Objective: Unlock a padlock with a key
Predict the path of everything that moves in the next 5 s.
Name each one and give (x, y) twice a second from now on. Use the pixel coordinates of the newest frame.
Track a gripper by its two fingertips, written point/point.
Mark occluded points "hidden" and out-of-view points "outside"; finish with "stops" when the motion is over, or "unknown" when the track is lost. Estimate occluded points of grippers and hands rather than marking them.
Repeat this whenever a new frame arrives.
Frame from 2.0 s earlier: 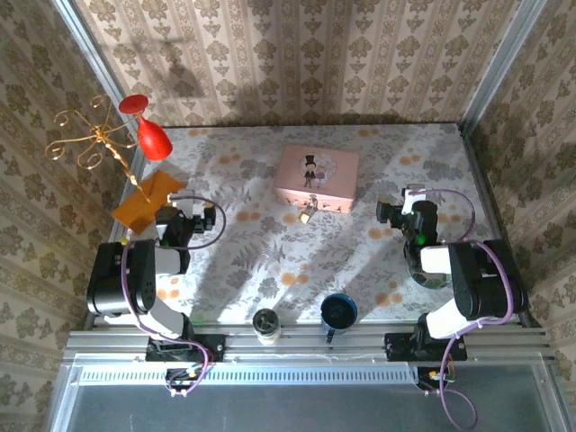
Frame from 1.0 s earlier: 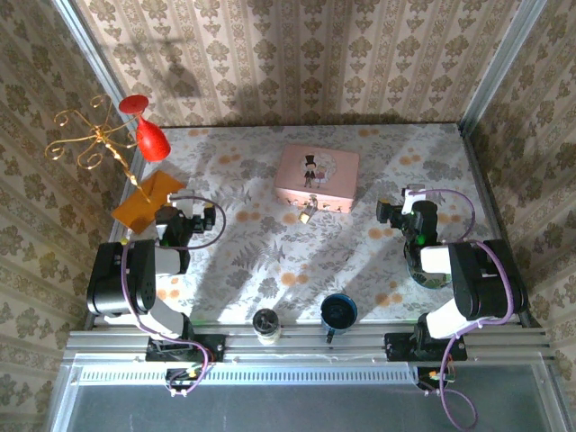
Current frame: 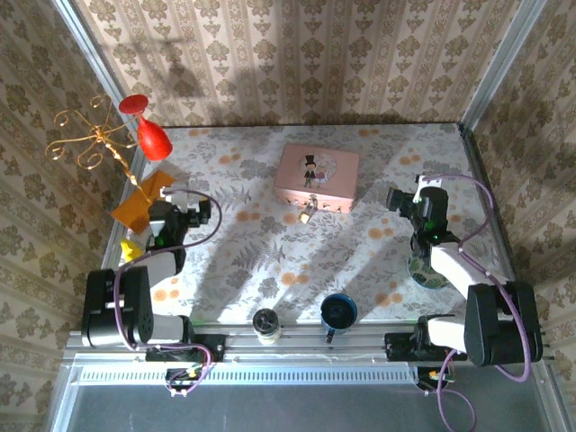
pink tin case: (317, 178) (317, 178) (317, 178) (317, 178) (307, 180) (285, 190) (281, 192) stops
brass padlock: (308, 213) (308, 213) (308, 213) (308, 213) (303, 216) (295, 226) stops
robot's left gripper: (171, 196)/(203, 196) (197, 191)/(226, 184) (246, 184)/(269, 180) (270, 179)/(288, 176) (270, 185)/(282, 183) (243, 206)/(258, 201) (240, 204)/(261, 198) (224, 203)/(253, 195) (224, 206)/(253, 198) stops
robot's right gripper: (398, 187)/(431, 192) (375, 185)/(407, 192) (349, 183)/(376, 189) (336, 177)/(361, 182) (326, 176)/(346, 179) (298, 185)/(320, 185) (318, 182)/(346, 181) (358, 238)/(373, 240) (349, 249)/(361, 249) (346, 247)/(354, 248) (349, 247)/(349, 247)

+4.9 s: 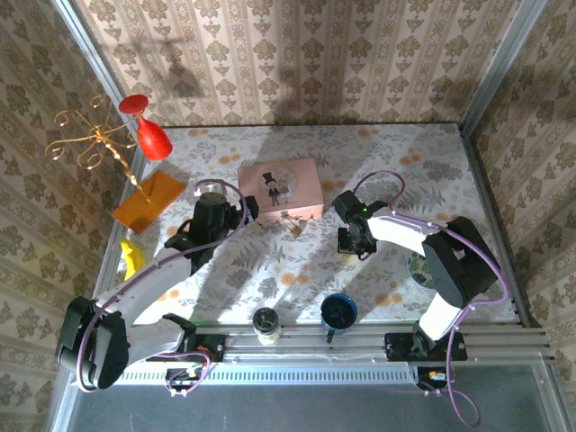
small metal key: (349, 256) hidden hidden (303, 203) (300, 201) (299, 201) (299, 201) (298, 202) (298, 202) (299, 204) (300, 206)
robot's left gripper: (221, 208)/(250, 199) (221, 205)/(250, 198) (249, 198)/(273, 208) (285, 205)/(294, 222) (303, 205)/(308, 213) (307, 202)/(309, 205) (305, 199)/(311, 209) (304, 199)/(313, 214) (304, 200)/(309, 208) (301, 201)/(305, 207) (302, 207)/(302, 207)
robot's right gripper: (350, 248)/(350, 248) (341, 233)/(341, 233) (320, 209)/(320, 209) (305, 200)/(305, 200) stops

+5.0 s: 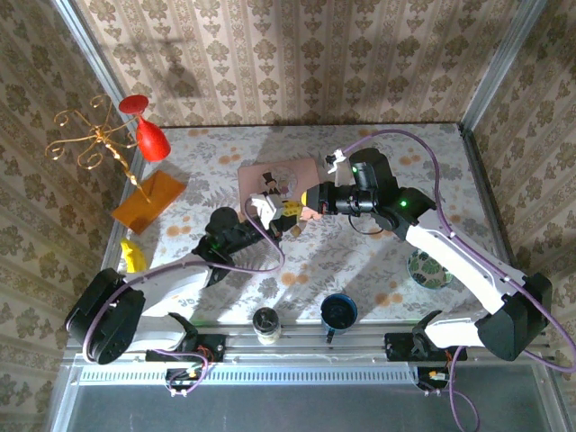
small metal key: (300, 206) (294, 219) (291, 236) (292, 238) (292, 238) (291, 236) (291, 227) (290, 199) (292, 191) (295, 184) (295, 179)
robot's left gripper: (301, 207)/(302, 207) (295, 214)/(295, 214) (286, 238)/(286, 239) (287, 243)/(287, 243) (288, 243)/(288, 243) (288, 242)/(288, 243) (273, 218)/(278, 230) (269, 185)/(275, 190) (284, 174)/(289, 177) (290, 173)/(294, 175) (292, 172)/(293, 173)
robot's right gripper: (302, 196)/(302, 196) (303, 203)/(316, 200) (306, 220)/(312, 210) (295, 235)/(299, 224) (290, 237)/(294, 228) (292, 232)/(292, 231) (299, 226)/(299, 226) (305, 190)/(305, 190) (304, 177)/(304, 177) stops

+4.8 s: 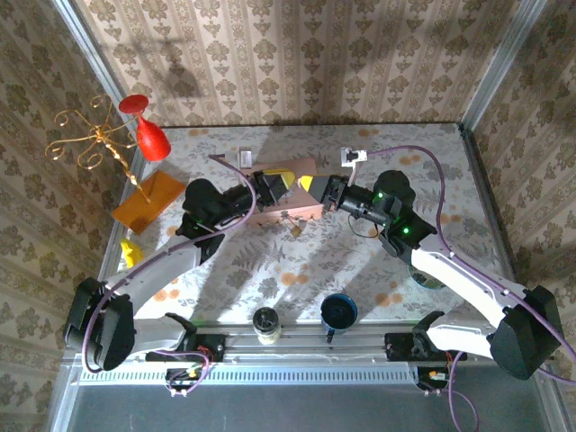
small metal key: (296, 179) (294, 179) (292, 180) (290, 183) (290, 187) (290, 191) (289, 190) (288, 190) (288, 188) (296, 186) (322, 203)
robot's left gripper: (292, 172)/(294, 174) (293, 172)/(294, 173) (289, 172)/(289, 172) (290, 183)/(290, 183) (293, 187)/(293, 188) (291, 183)/(291, 183) (289, 181)/(290, 181) (288, 181)/(288, 181) (285, 178)/(285, 178) (271, 169)/(278, 176) (258, 200)/(285, 195)
robot's right gripper: (303, 177)/(303, 177) (301, 177)/(301, 177) (299, 182)/(304, 180) (294, 195)/(298, 186) (290, 197)/(292, 189) (290, 195)/(291, 191) (290, 194)/(291, 191) (291, 192)/(291, 192) (293, 191)/(293, 191) (301, 190)/(301, 190) (326, 202)/(326, 202)

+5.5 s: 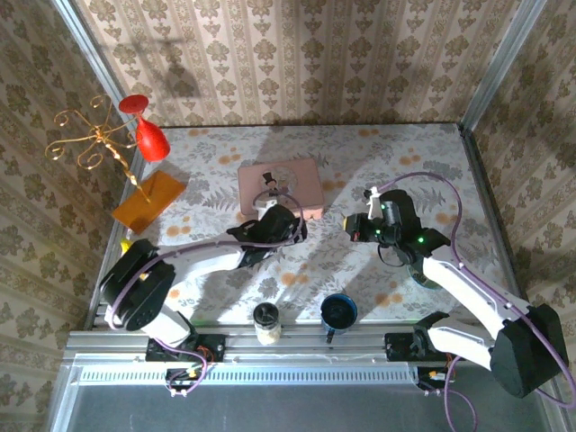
glass bottle with black spout: (267, 323) (274, 297) (288, 297) (292, 297) stops
robot's left gripper: (269, 231)/(299, 224) (275, 230)/(305, 222) (275, 230)/(303, 223) (277, 228)/(303, 223) (274, 220)/(298, 216) (272, 212)/(295, 212) (271, 215)/(293, 215) (275, 213)/(295, 213) (275, 216)/(291, 215) stops

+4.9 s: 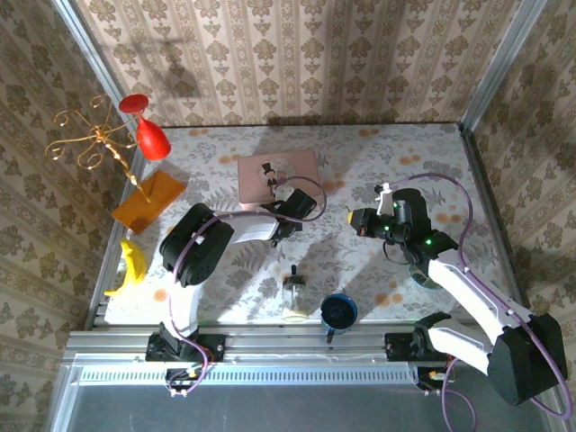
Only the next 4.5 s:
pink tin case: (279, 183) (279, 183) (279, 183) (283, 183) (287, 183) stops
small metal key: (348, 210) (348, 210) (349, 212) (345, 222) (340, 232) (333, 235) (323, 233) (319, 231) stops
robot's left gripper: (279, 216)/(290, 215) (281, 216)/(288, 216) (283, 217)/(291, 216) (294, 221)/(301, 218) (304, 220)/(311, 216) (308, 218)/(315, 214) stops
robot's right gripper: (351, 213)/(351, 213) (351, 213)/(351, 213) (351, 215)/(351, 215) (348, 232)/(348, 232) (342, 238)/(342, 238) (332, 242)/(332, 242) (327, 236)/(327, 236) (321, 233)/(321, 233) stops

